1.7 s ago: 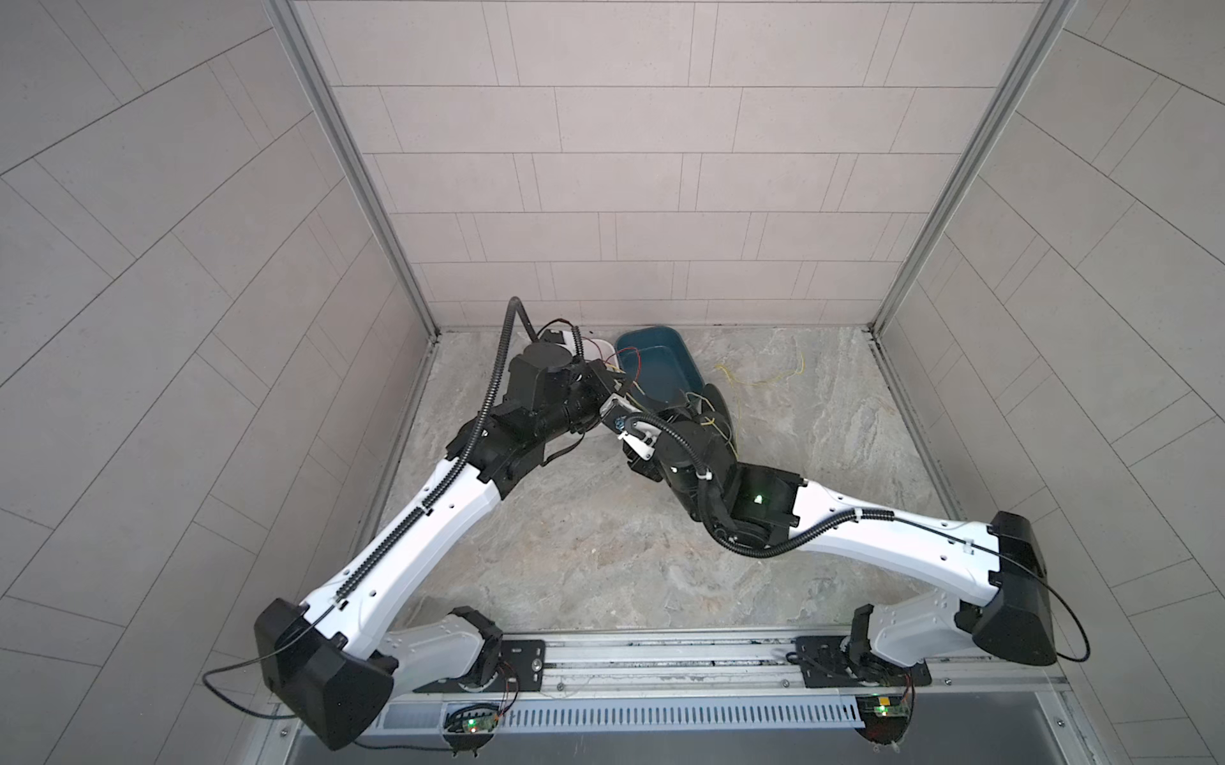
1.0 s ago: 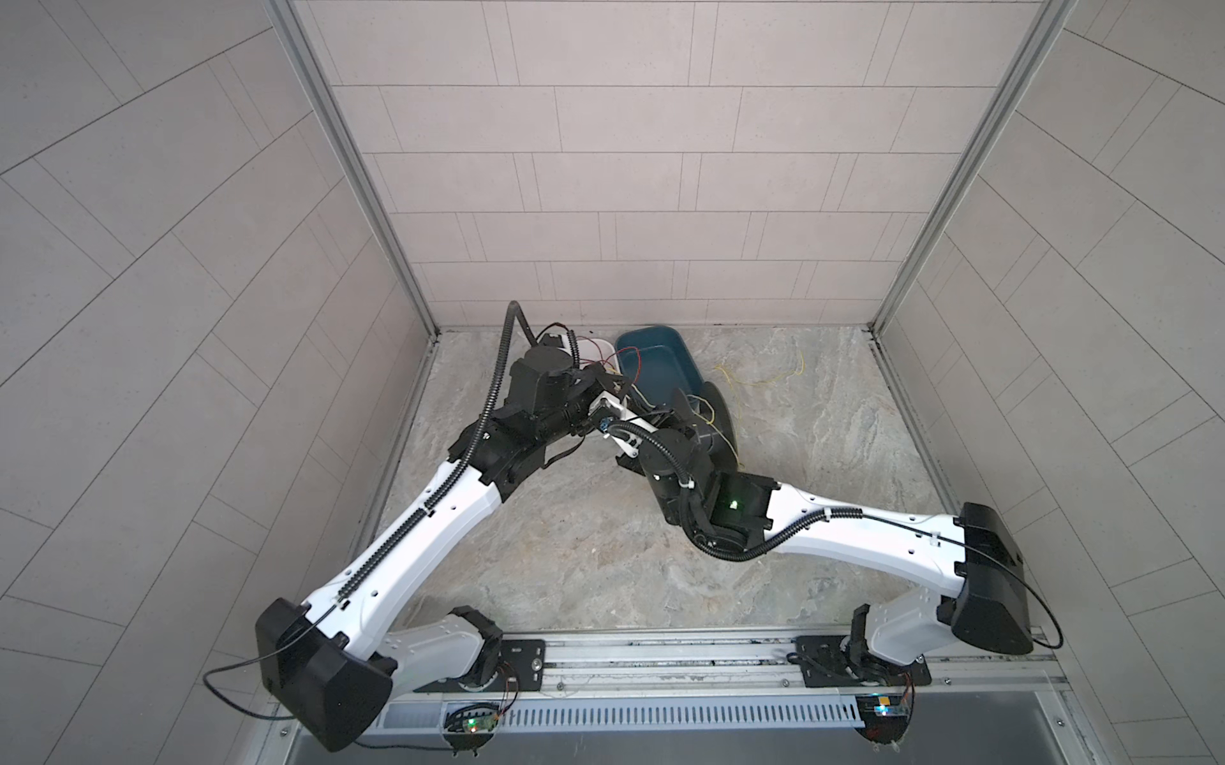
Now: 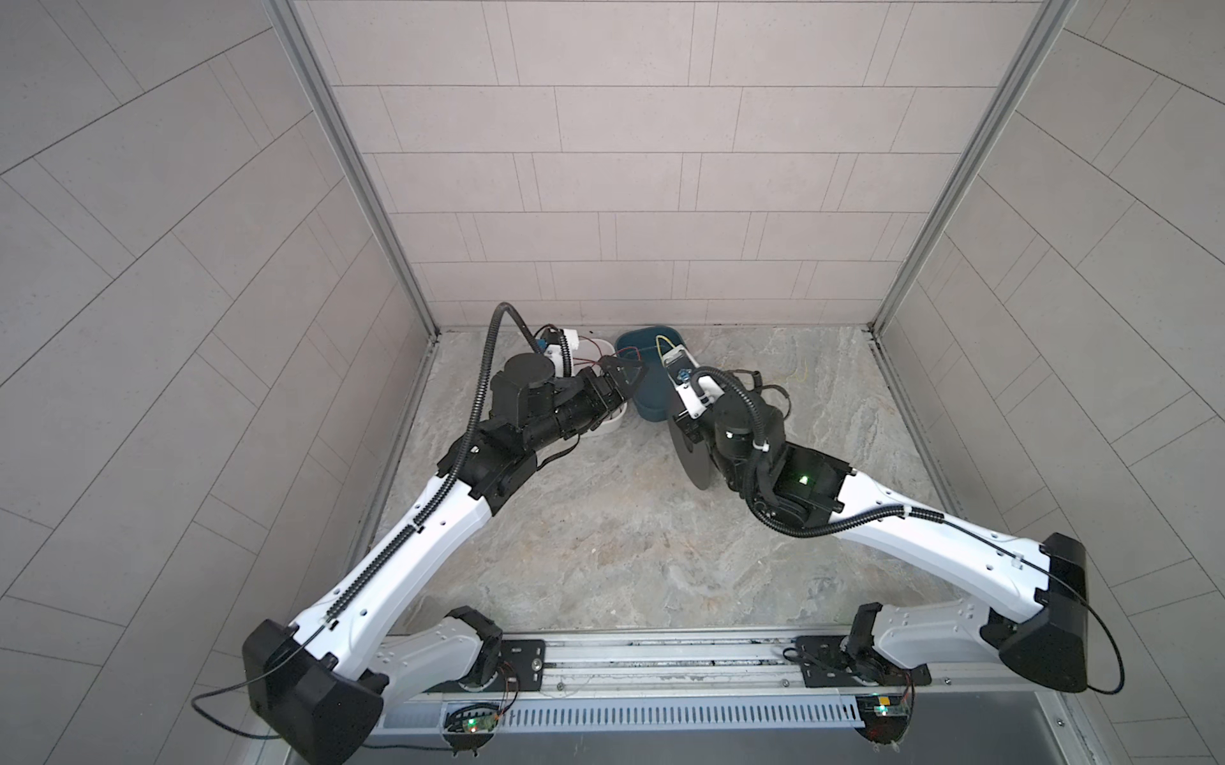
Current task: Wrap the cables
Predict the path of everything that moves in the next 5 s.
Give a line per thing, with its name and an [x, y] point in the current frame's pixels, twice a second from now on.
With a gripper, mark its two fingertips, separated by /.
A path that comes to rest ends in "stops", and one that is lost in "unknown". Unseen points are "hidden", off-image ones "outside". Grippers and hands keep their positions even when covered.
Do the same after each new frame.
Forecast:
dark grey spool: [714, 440] [712, 441] [711, 442] [713, 439] [713, 437] [711, 435] [710, 434] [710, 434] [709, 435] [703, 437] [669, 448]
yellow cable: [689, 388] [719, 385] [722, 384] [731, 374] [753, 387] [777, 406] [790, 422] [785, 438] [781, 449] [779, 451] [768, 451]
left gripper: [639, 363]/[643, 381] [652, 378]/[654, 392] [665, 402]/[666, 415] [683, 407]/[680, 422] [692, 402]/[688, 417] [699, 396]/[694, 409] [701, 391]/[695, 404] [702, 401]/[694, 414] [702, 412]/[691, 425] [697, 418]/[686, 429] [664, 426]/[652, 437]
right gripper: [670, 390]/[676, 386] [727, 358]/[731, 356] [731, 356]/[735, 353] [743, 345]/[747, 342] [769, 350]/[773, 346] [798, 360]/[802, 356] [811, 371]/[815, 367] [801, 394]/[805, 390] [790, 409]/[794, 405] [773, 407]/[777, 403] [742, 402]/[745, 399]

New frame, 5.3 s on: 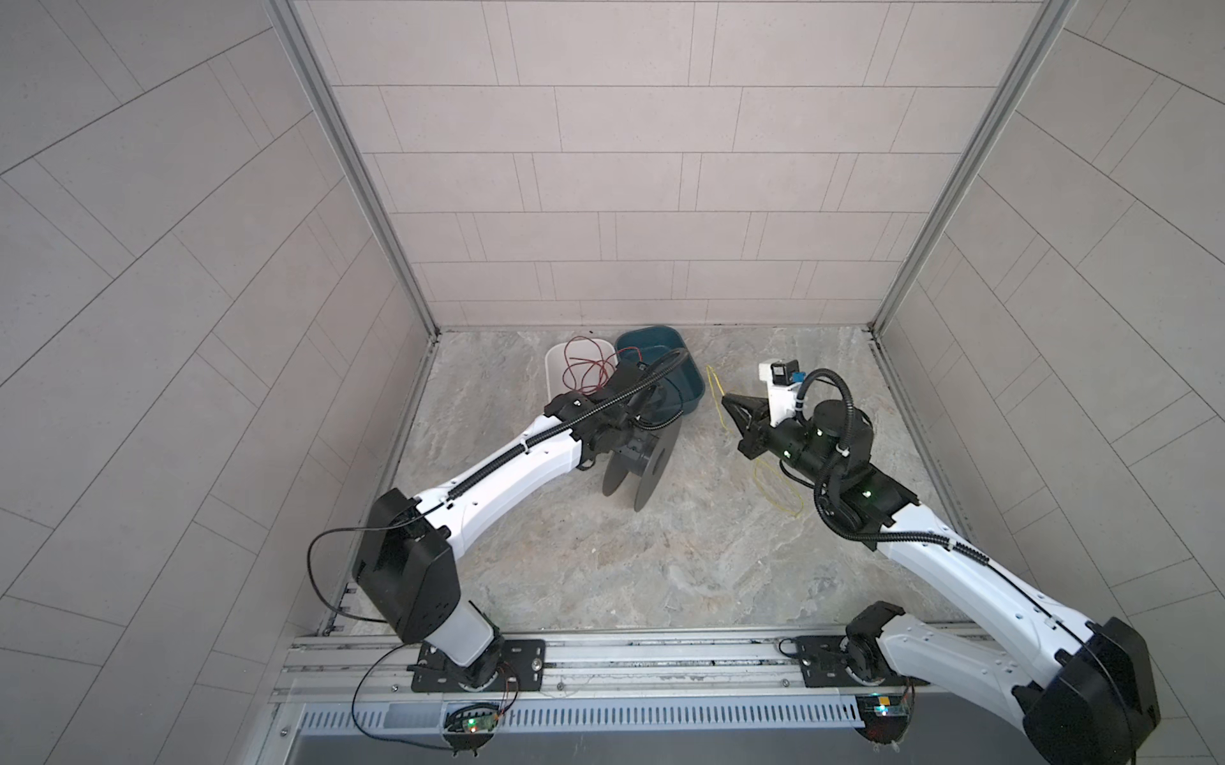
yellow cable: [760, 451] [749, 441] [735, 428] [722, 415] [689, 398] [678, 392] [676, 392] [675, 393] [674, 394] [674, 382] [679, 385]
left gripper: [636, 432]/[624, 444] [634, 425]/[624, 439] [631, 416]/[624, 435] [628, 407]/[624, 430] [641, 386]/[637, 409] [650, 371]/[647, 393] [653, 366]/[651, 387] [651, 368]/[650, 384] [648, 368]/[648, 376] stops
right gripper: [722, 400]/[723, 396] [712, 397]/[713, 393] [707, 392]/[709, 387] [702, 386]/[704, 381] [676, 367]/[676, 361] [671, 362]/[671, 356] [669, 363]/[669, 358] [667, 366]/[667, 360] [672, 374]/[671, 366] [710, 390]/[702, 369] [706, 384]/[702, 365]

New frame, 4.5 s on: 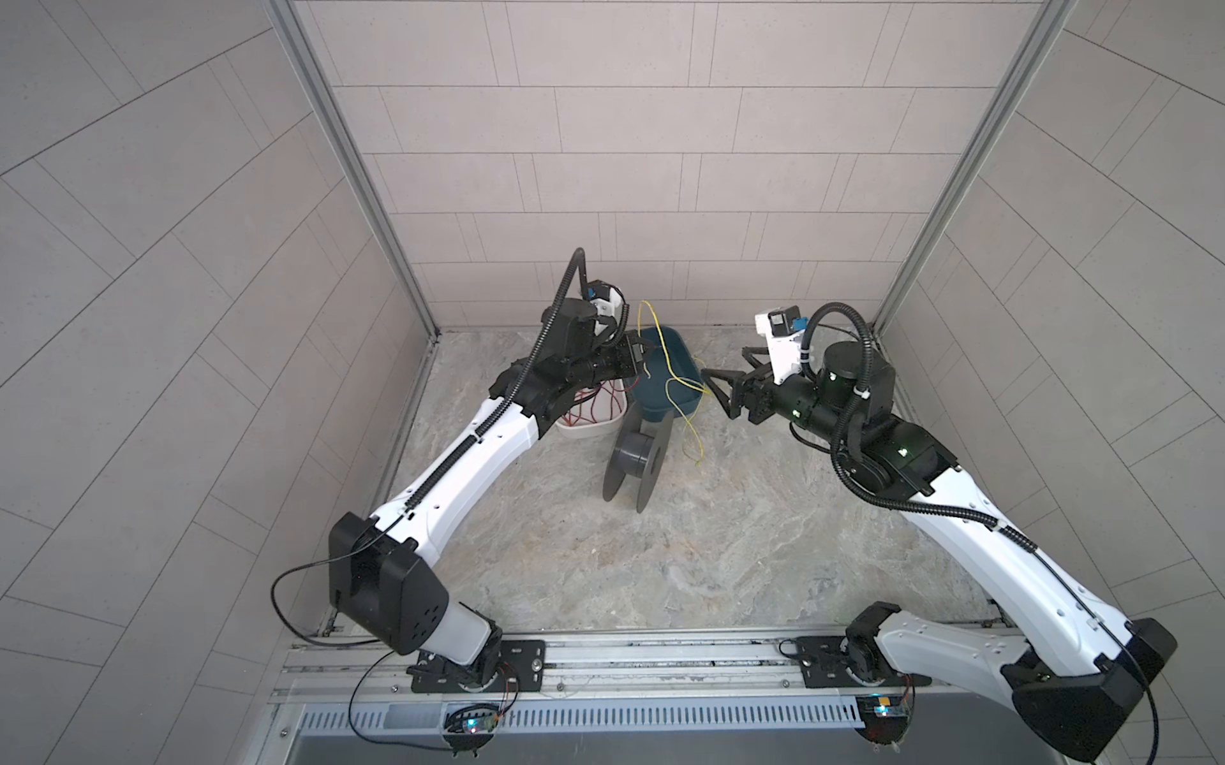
yellow cable: [674, 382] [679, 385] [684, 387] [692, 390] [705, 394] [708, 397] [697, 396] [689, 421] [683, 424] [681, 432] [681, 440]
left gripper: [643, 356]/[643, 363] [646, 363]/[646, 371] [649, 370]/[649, 378] [651, 375]/[651, 384] [649, 373]/[648, 391] [643, 382]/[640, 408] [634, 411]/[628, 432] [630, 432]/[624, 453] stops
right gripper: [710, 390]/[702, 369] [706, 384]/[702, 365] [701, 377]/[701, 360] [709, 363]/[711, 352] [727, 350]/[729, 347] [722, 358]/[724, 353] [704, 367]/[706, 361] [685, 404]/[687, 398] [677, 410]/[679, 404] [673, 420]/[675, 414] [669, 426]/[671, 420]

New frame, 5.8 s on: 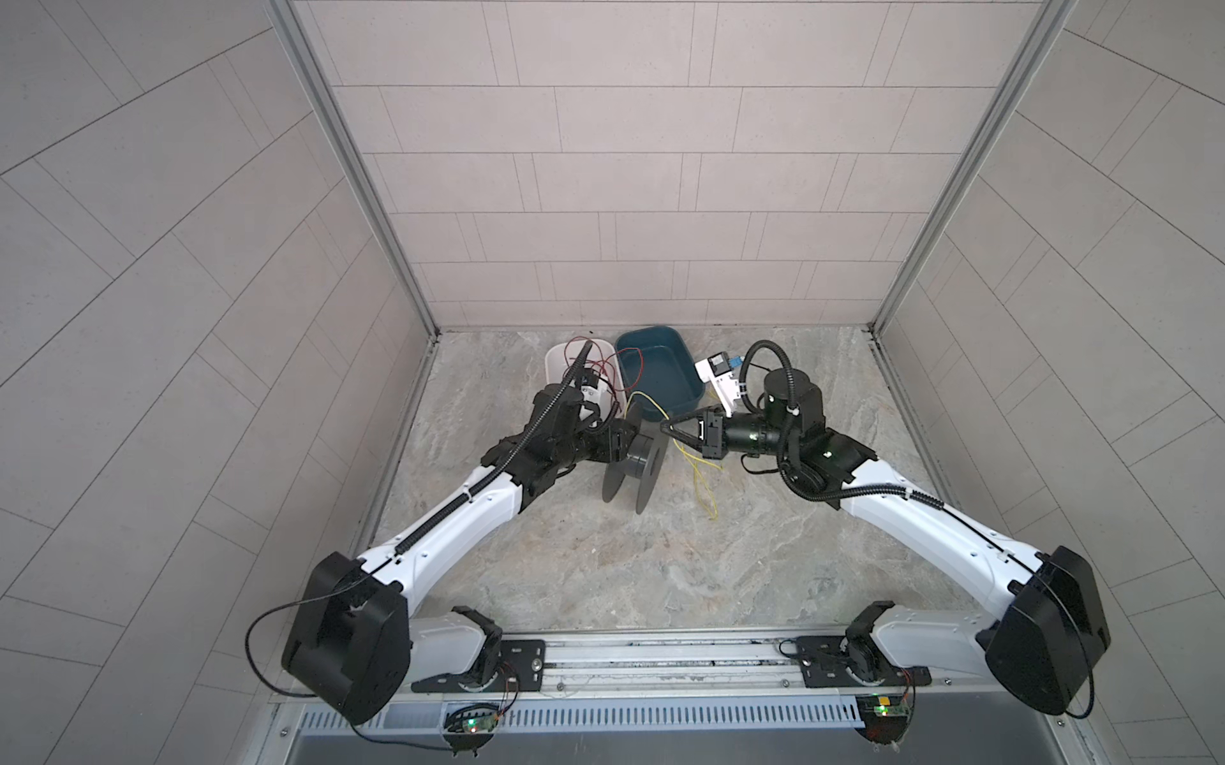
dark grey spool: [636, 457] [640, 446] [640, 446] [639, 447] [638, 446] [629, 438] [616, 426] [611, 422] [612, 417] [612, 417] [617, 406]
yellow cable: [681, 449] [681, 449] [681, 449] [681, 449] [681, 449] [670, 444] [642, 441] [635, 441] [643, 433] [653, 425] [663, 422]
left gripper: [636, 430]/[630, 451] [636, 434]/[630, 450] [635, 436]/[629, 449] [633, 437]/[627, 449] [628, 435]/[623, 447] [617, 425]/[613, 436] [600, 407]/[596, 419] [594, 399]/[590, 411] [595, 395]/[591, 407] [593, 394]/[590, 405] [592, 384]/[590, 395]
right gripper: [662, 428]/[664, 425] [664, 428]/[666, 425] [665, 429]/[667, 425] [666, 430]/[668, 425] [668, 430]/[669, 425] [669, 433]/[668, 422] [686, 444]/[681, 430] [677, 456]/[674, 444] [650, 445]/[652, 436] [662, 404]/[666, 398] [681, 395]/[684, 389]

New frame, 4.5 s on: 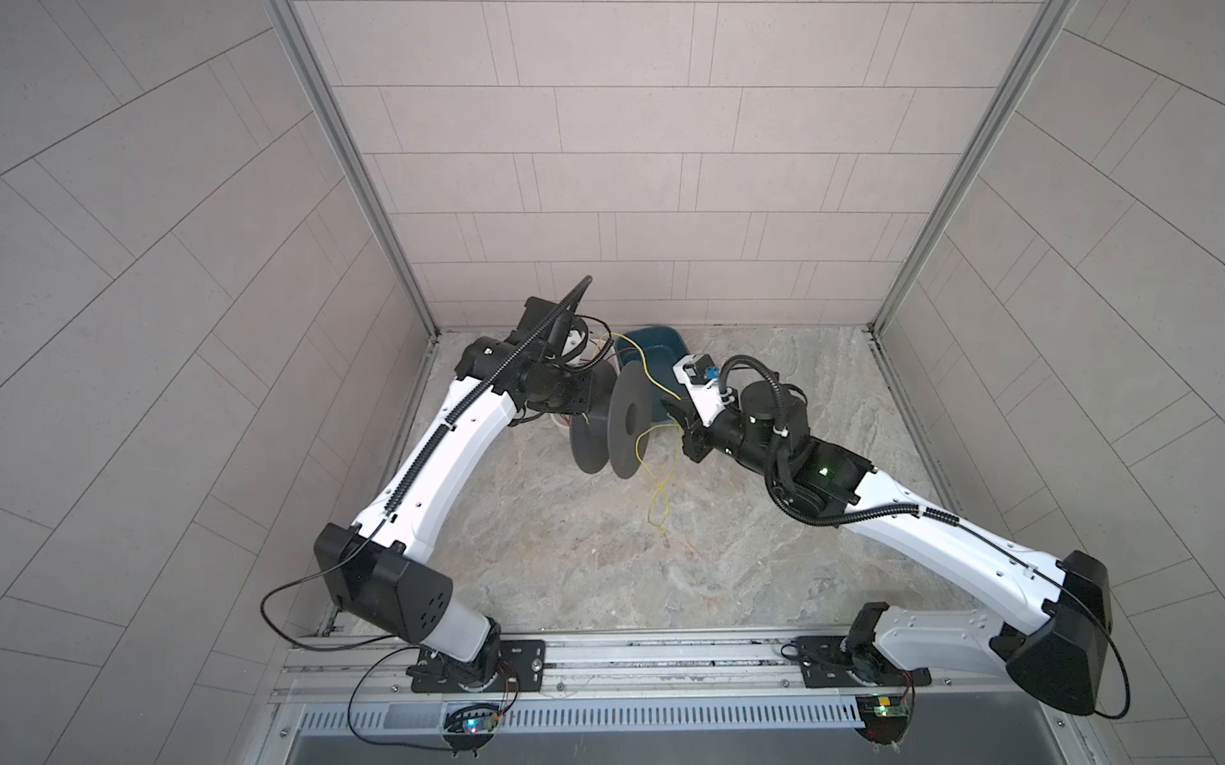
dark grey spool: [612, 417] [617, 406] [621, 394] [616, 372] [601, 358] [590, 357] [586, 360] [586, 349] [586, 339] [586, 330] [585, 328]
yellow cable: [653, 425] [663, 422] [674, 419] [668, 435] [650, 451] [633, 455] [618, 455] [617, 443] [616, 431] [614, 420] [613, 419]
left gripper: [593, 394]/[590, 405] [592, 384]/[590, 395] [590, 373]/[590, 385] [579, 361]/[582, 372] [565, 353]/[569, 365] [557, 353]/[561, 365] [553, 356]/[557, 367] [554, 348]/[558, 359] [555, 339]/[560, 351] stops
right gripper: [662, 404]/[666, 398] [681, 395]/[684, 389] [701, 386]/[703, 380] [690, 405]/[692, 399] [658, 416]/[661, 410] [623, 418]/[627, 413] [593, 421]/[597, 415] [606, 443]/[611, 436] [619, 464]/[625, 456] [626, 480]/[632, 470] [610, 468]/[616, 459]

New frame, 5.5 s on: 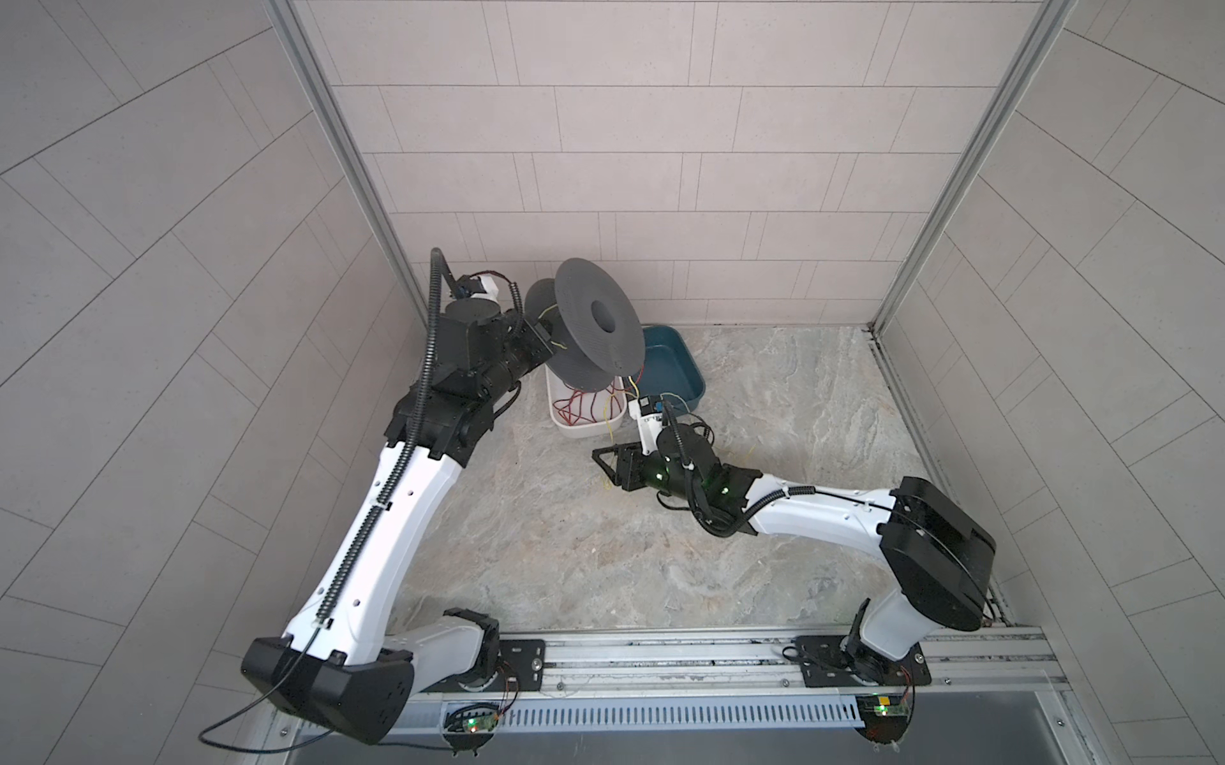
dark grey spool: [584, 325] [582, 325] [576, 325] [578, 336] [584, 354] [596, 365] [600, 377] [604, 383] [617, 375] [620, 364] [620, 348]
yellow cable: [612, 417] [612, 417] [599, 426] [601, 436] [613, 429] [622, 420] [632, 409] [643, 391] [661, 378] [663, 387] [630, 424]
left gripper: [553, 331]/[559, 342] [553, 331]/[559, 342] [549, 327]/[555, 339] [557, 335]/[561, 346] [571, 344]/[573, 356] [585, 351]/[585, 362] [593, 366]/[591, 377] [596, 373]/[594, 384] [600, 363]/[598, 375] [596, 349]/[596, 361] [591, 339]/[592, 350]
right gripper: [593, 457]/[599, 448] [597, 457]/[599, 451] [603, 467]/[605, 461] [614, 457]/[618, 451] [636, 418]/[640, 413] [692, 365]/[694, 359] [723, 324]/[727, 319] [738, 308]/[741, 303] [732, 330]/[734, 325] [724, 359]/[725, 353] [702, 405]/[705, 399]

